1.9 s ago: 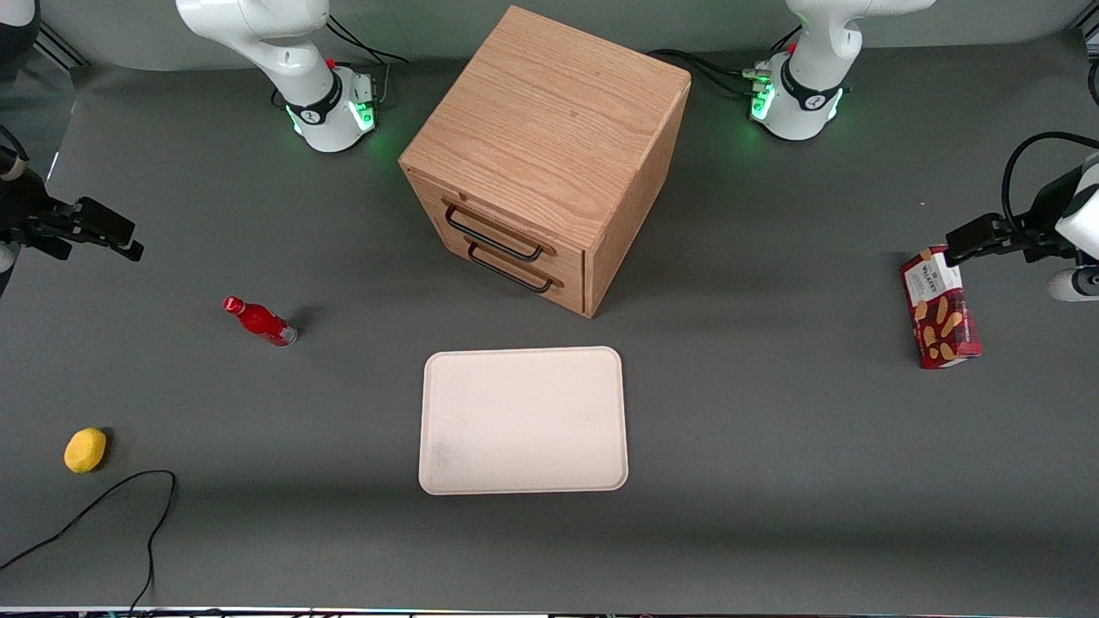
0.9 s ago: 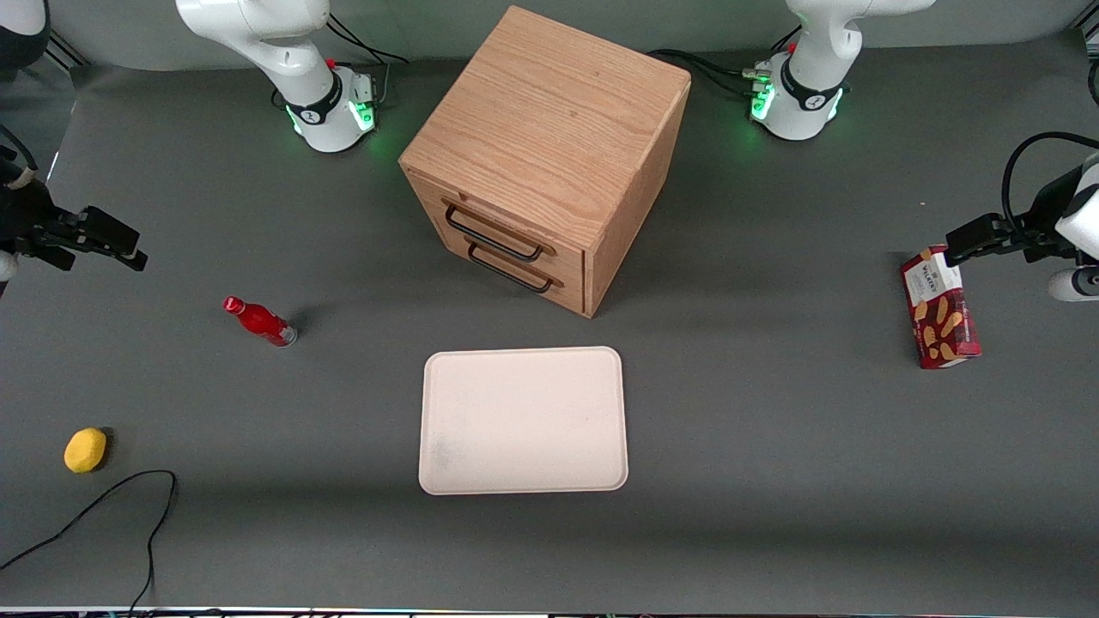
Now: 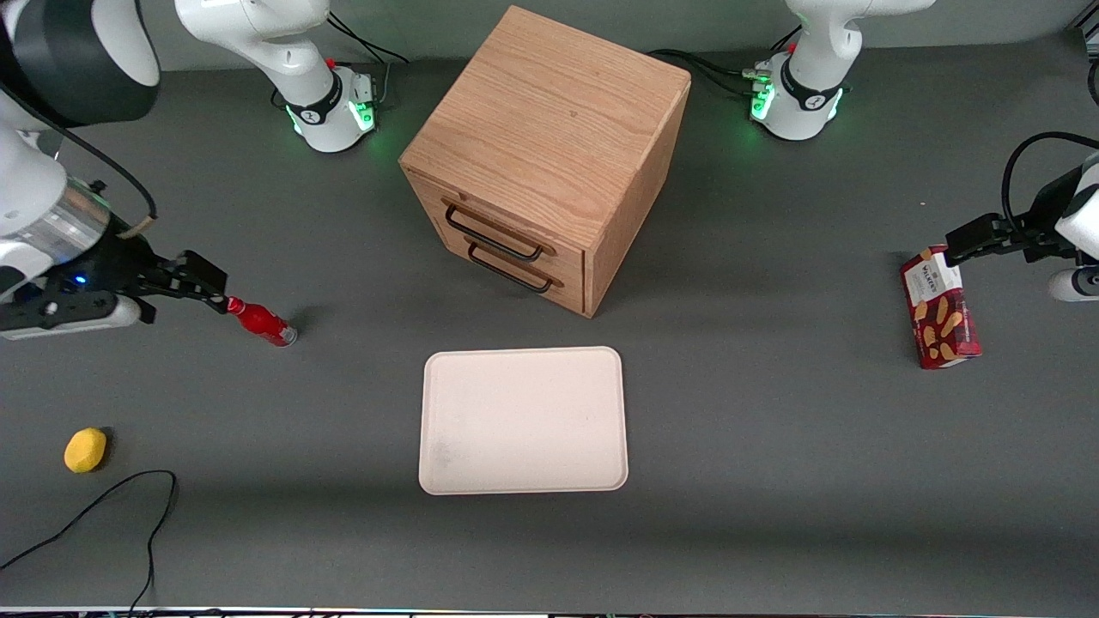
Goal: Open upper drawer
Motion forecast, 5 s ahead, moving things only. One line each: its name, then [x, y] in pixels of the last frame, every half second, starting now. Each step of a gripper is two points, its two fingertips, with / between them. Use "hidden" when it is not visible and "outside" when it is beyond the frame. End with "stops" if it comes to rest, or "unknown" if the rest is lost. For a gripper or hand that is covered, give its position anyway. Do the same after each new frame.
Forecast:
gripper: [157, 318]/[224, 309] [231, 341]/[298, 318] [330, 306]/[391, 271] [394, 265]/[445, 222] [400, 251]/[443, 202] [420, 255]/[455, 204] [424, 252]/[459, 201] [426, 256]/[463, 206] [442, 259]/[477, 208] [441, 257]/[476, 206] [446, 248]/[478, 196]

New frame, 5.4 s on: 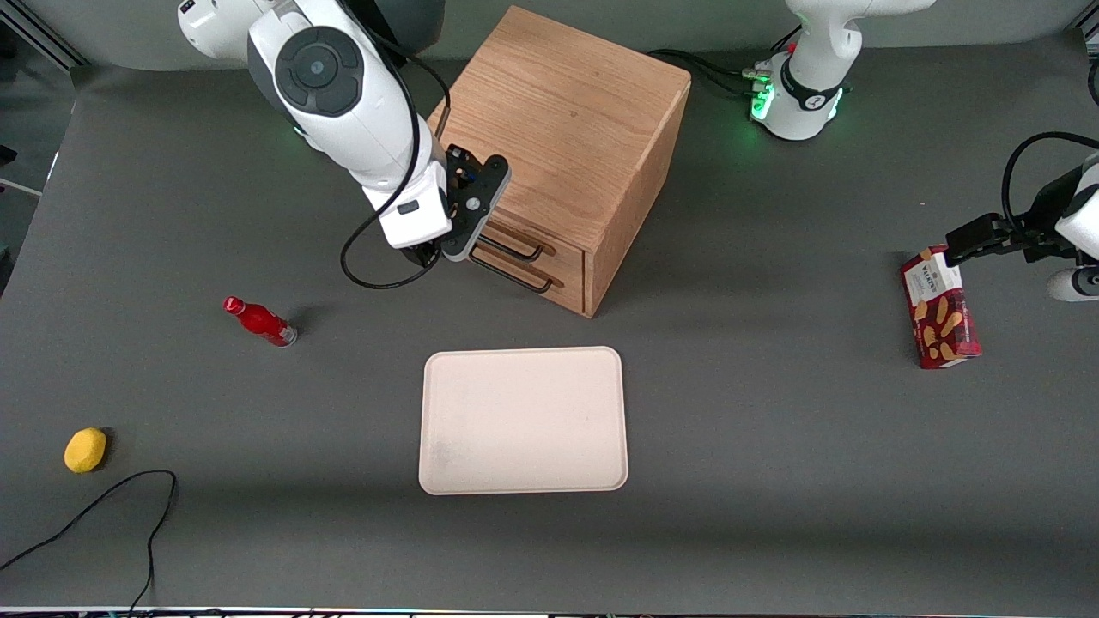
gripper: [441, 253]/[472, 199] [443, 267]/[472, 216] [450, 275]/[479, 225] [453, 282]/[483, 234] [460, 284]/[488, 236] [463, 287]/[491, 240] [463, 289]/[491, 243] [464, 290]/[491, 244] [464, 291]/[491, 246] stops

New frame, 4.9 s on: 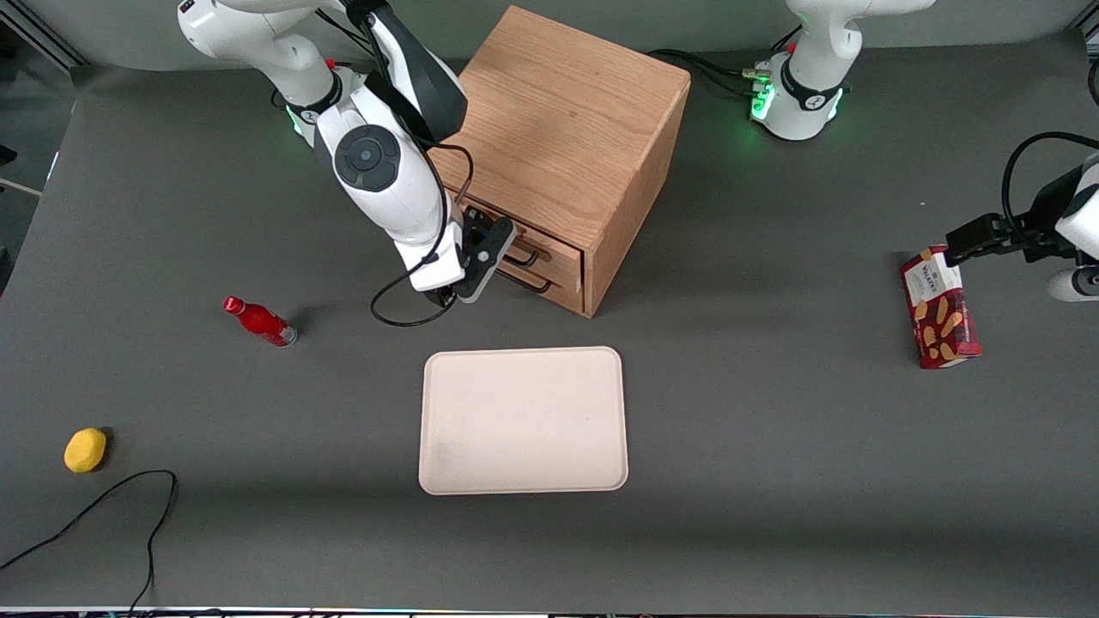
wooden upper drawer: [532, 172] [530, 175] [527, 181] [523, 188] [519, 194] [512, 206] [504, 218] [497, 229] [491, 239] [485, 249] [479, 259]
gripper: [458, 295]/[486, 250] [452, 293]/[480, 248] [448, 298]/[477, 252] [439, 306]/[469, 261] [434, 316]/[466, 271] [425, 330]/[458, 285] [414, 342]/[449, 298] [404, 353]/[440, 310] [399, 366]/[436, 322] [393, 379]/[430, 335] [384, 391]/[422, 346]

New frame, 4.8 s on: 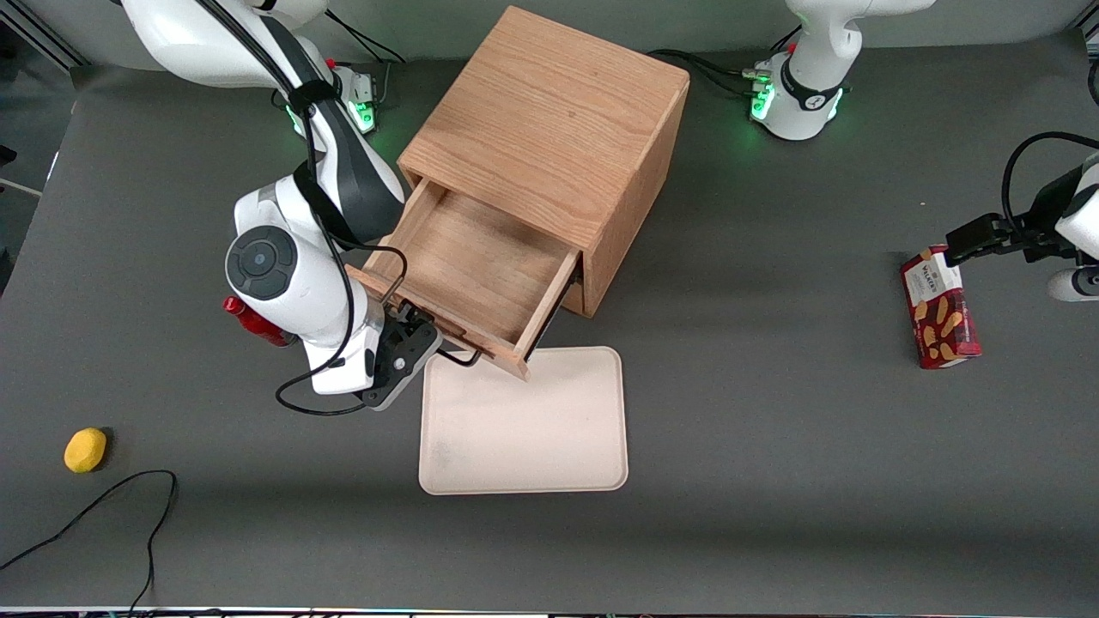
wooden upper drawer: [481, 256] [476, 264] [472, 271] [470, 274] [469, 276] [468, 277] [463, 284] stops
gripper: [387, 386]/[425, 342] [381, 395]/[420, 350] [371, 402]/[411, 358] [369, 406]/[409, 362] [368, 411]/[405, 365] [368, 412]/[405, 365] [364, 421]/[402, 374] [358, 423]/[397, 377] [356, 420]/[397, 377] [353, 416]/[395, 373] [331, 396]/[376, 350]

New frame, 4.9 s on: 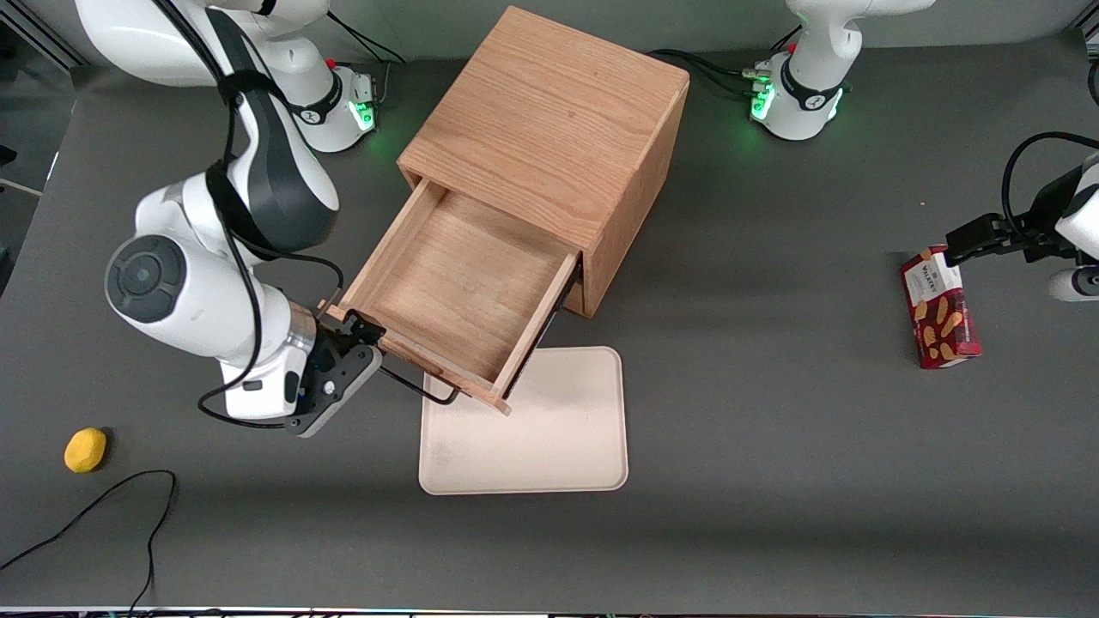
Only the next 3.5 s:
gripper: [335, 400]/[379, 354] [283, 368]/[337, 321] [179, 332]/[248, 286] [90, 278]/[164, 255] [58, 264]/[130, 258] [51, 267]/[123, 262] [61, 279]/[132, 274] [51, 279]/[122, 275]

